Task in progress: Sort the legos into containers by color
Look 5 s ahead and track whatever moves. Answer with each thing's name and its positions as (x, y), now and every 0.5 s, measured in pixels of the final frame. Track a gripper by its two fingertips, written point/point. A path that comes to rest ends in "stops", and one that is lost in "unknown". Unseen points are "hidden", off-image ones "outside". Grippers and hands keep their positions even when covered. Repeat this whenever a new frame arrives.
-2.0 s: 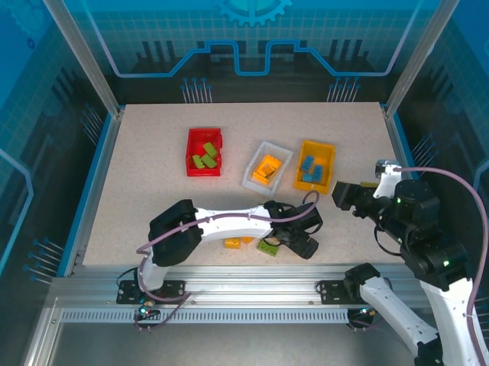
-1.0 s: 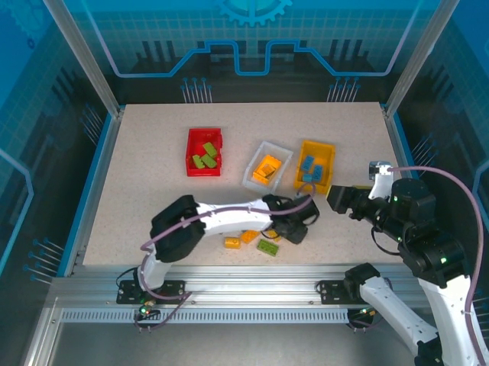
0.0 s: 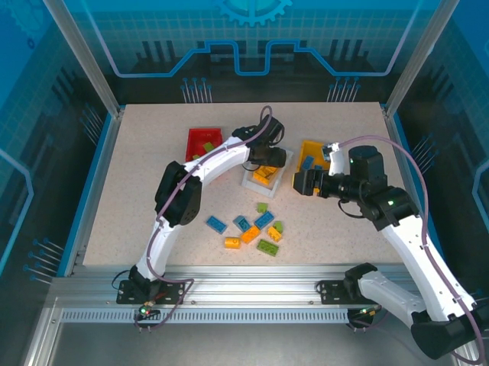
small orange lego brick: (274, 234) (274, 234) (274, 234) hidden hidden (274, 234) hidden hidden hidden (274, 161) (275, 162)
robot's left gripper: (264, 160)/(279, 162) (251, 151)/(270, 152) (208, 184)/(226, 182) (194, 207)/(210, 202) (194, 207)/(211, 202) (201, 207)/(217, 202) (203, 208)/(219, 203) (205, 208)/(221, 203) (215, 208)/(231, 204) (226, 203)/(242, 199) (228, 205)/(245, 202)
robot's right gripper: (293, 178)/(309, 178) (288, 201)/(305, 197) (273, 217)/(291, 212) (253, 241)/(268, 230) (265, 236)/(278, 228) (280, 241)/(295, 237) (271, 238)/(283, 235) (267, 234)/(274, 232) (275, 216)/(281, 215) (271, 155)/(276, 156) (275, 156)/(280, 157)

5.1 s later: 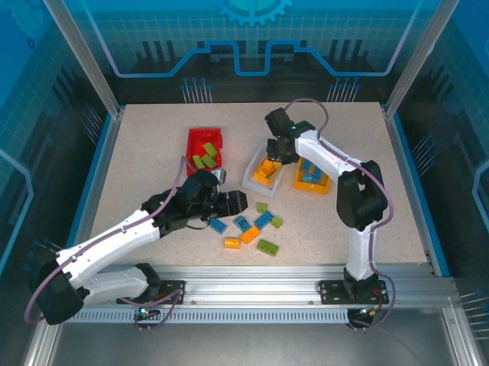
long green lego brick: (267, 247) (267, 247) (267, 247) (268, 247) (268, 247) (268, 247) hidden (202, 154) (202, 152) hidden hidden
robot's left gripper: (229, 205)/(246, 202) (252, 214)/(270, 215) (248, 242)/(272, 241) (259, 261)/(278, 246) (267, 256)/(278, 243) (267, 248)/(273, 241) (224, 179)/(231, 173) (195, 151)/(202, 148) (194, 150)/(207, 146) (197, 149)/(214, 142) (221, 175)/(240, 172)
robot's right gripper: (274, 157)/(281, 158) (277, 148)/(290, 150) (311, 187)/(328, 188) (305, 201)/(321, 200) (305, 206)/(320, 204) (304, 210)/(318, 207) (275, 214)/(288, 208) (238, 219)/(252, 211) (233, 223)/(249, 213) (236, 225)/(246, 218) (249, 205)/(256, 201)

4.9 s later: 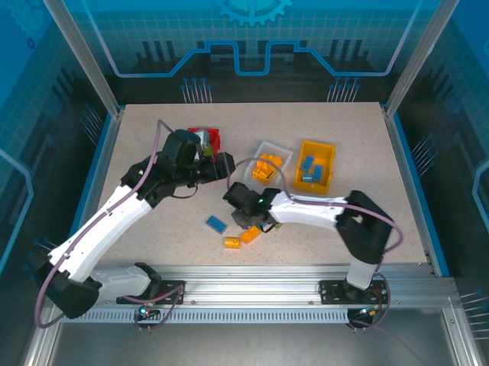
robot's left gripper: (213, 169)/(232, 164) (255, 195)/(274, 196) (264, 206)/(283, 209) (246, 217)/(266, 223) (243, 223)/(260, 236) (244, 206)/(265, 215) (252, 205)/(271, 209) (258, 206)/(266, 208) (241, 192)/(250, 193) (192, 152)/(200, 150) (194, 158)/(209, 154)
robot's right gripper: (242, 216)/(249, 212) (315, 164)/(322, 165) (314, 161)/(326, 163) (308, 144)/(325, 146) (298, 208)/(313, 204) (303, 218)/(318, 216) (301, 215)/(316, 214) (300, 215)/(316, 213) (290, 219)/(304, 215) (242, 221)/(256, 211) (227, 220)/(244, 209)

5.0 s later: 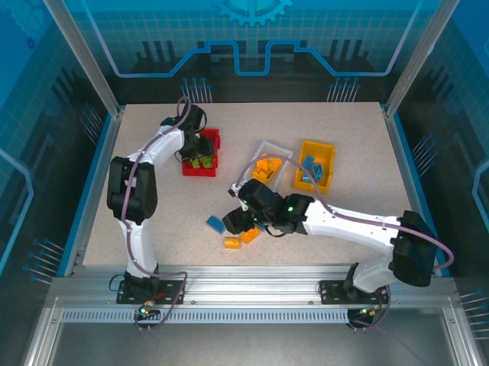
long blue lego brick: (216, 224) hidden hidden hidden hidden (309, 159) stops
robot's left gripper: (194, 158)/(209, 154) (180, 161)/(197, 153) (166, 207)/(182, 197) (187, 210)/(200, 200) (249, 208)/(266, 208) (267, 209)/(286, 213) (264, 215)/(283, 221) (272, 227)/(291, 221) (273, 233)/(287, 222) (278, 226)/(283, 222) (243, 177)/(248, 173)
robot's right gripper: (228, 220)/(244, 209) (214, 234)/(228, 218) (212, 234)/(222, 221) (230, 218)/(235, 212) (311, 167)/(319, 167) (307, 155)/(319, 157) (311, 149)/(325, 150) (322, 181)/(341, 180) (324, 188)/(343, 187) (324, 189)/(342, 187) (293, 205)/(307, 199)

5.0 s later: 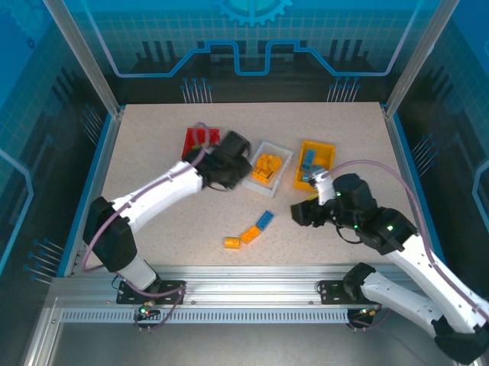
long blue lego brick: (264, 220) (264, 220) hidden (264, 220) (264, 220) (273, 212) (294, 190) (314, 168) (319, 164) stops
robot's left gripper: (241, 176)/(246, 171) (198, 143)/(204, 140) (197, 151)/(211, 145) (205, 157)/(225, 151) (219, 193)/(236, 196) (203, 211)/(220, 212) (238, 213)/(255, 215) (261, 216)/(279, 222) (240, 220)/(261, 227) (217, 241)/(241, 246) (220, 246)/(243, 251)
robot's right gripper: (292, 206)/(306, 199) (258, 220)/(271, 211) (261, 217)/(279, 210) (262, 214)/(279, 221) (258, 217)/(271, 224) (268, 212)/(275, 215) (324, 163)/(331, 167) (319, 157)/(326, 160) (315, 150)/(328, 157) (288, 178)/(305, 179) (289, 209)/(305, 209)

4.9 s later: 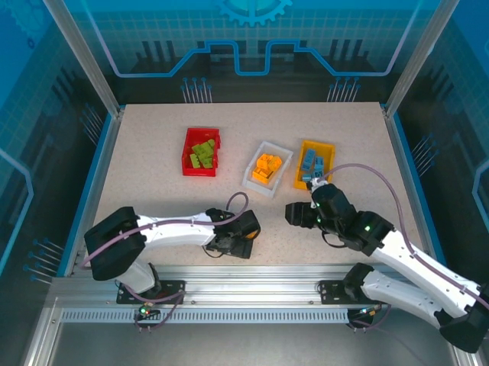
long orange lego brick: (250, 234) (250, 234) (250, 233) (250, 233) (250, 233) (250, 233) hidden hidden hidden hidden (265, 165)
robot's left gripper: (220, 246)/(243, 251) (225, 243)/(238, 246) (223, 208)/(237, 210) (257, 172)/(270, 174) (252, 174)/(270, 178) (217, 178)/(240, 177) (176, 221)/(199, 215) (176, 222)/(199, 216) (178, 222)/(200, 216) (186, 218)/(206, 213) (196, 211)/(216, 206)
robot's right gripper: (288, 208)/(305, 208) (287, 212)/(302, 211) (288, 211)/(302, 210) (288, 212)/(303, 211) (286, 213)/(301, 212) (260, 234)/(279, 225) (236, 238)/(256, 226) (240, 237)/(261, 225) (239, 239)/(258, 230) (245, 214)/(262, 208) (258, 162)/(272, 155)

